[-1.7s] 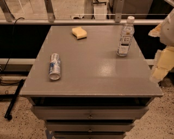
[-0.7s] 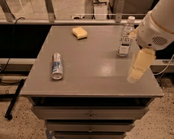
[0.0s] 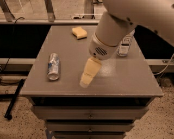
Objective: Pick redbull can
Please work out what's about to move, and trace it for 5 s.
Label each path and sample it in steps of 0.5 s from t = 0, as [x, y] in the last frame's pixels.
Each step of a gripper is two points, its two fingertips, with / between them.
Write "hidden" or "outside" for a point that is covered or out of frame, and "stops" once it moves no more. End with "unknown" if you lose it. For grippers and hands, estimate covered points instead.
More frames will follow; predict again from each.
Red Bull can: [54, 67] [56, 67] [55, 67] [54, 67] [55, 67] [54, 67] [55, 67] [56, 67] [55, 67] [58, 63] [60, 56]
robot gripper: [83, 85]/[91, 45] [81, 85]/[90, 45] [73, 83]/[85, 45] [59, 80]/[78, 46] [43, 72]/[73, 50] [38, 68]/[73, 51] [37, 67]/[73, 53] [39, 68]/[71, 56] [46, 67]/[65, 60] [51, 62]/[64, 57] [52, 54]/[64, 48]

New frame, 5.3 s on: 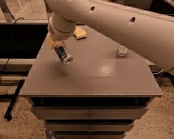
Red Bull can: [61, 51] [64, 48] [67, 45] [69, 43] [68, 43] [73, 45] [78, 48] [80, 51] [80, 54] [81, 57] [82, 59]
robot gripper: [52, 48]/[65, 42] [54, 44]/[65, 38] [56, 40]/[65, 33] [57, 36]/[65, 30] [56, 36]/[64, 30] [63, 38]/[70, 31] [69, 42]/[77, 33] [72, 46]/[80, 37] [72, 50]/[80, 39] [72, 53]/[80, 42] [73, 56]/[81, 44]

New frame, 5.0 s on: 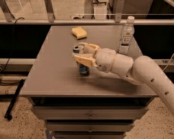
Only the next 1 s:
robot gripper: [73, 56]/[81, 44] [73, 65]/[87, 44] [76, 74]/[97, 43]

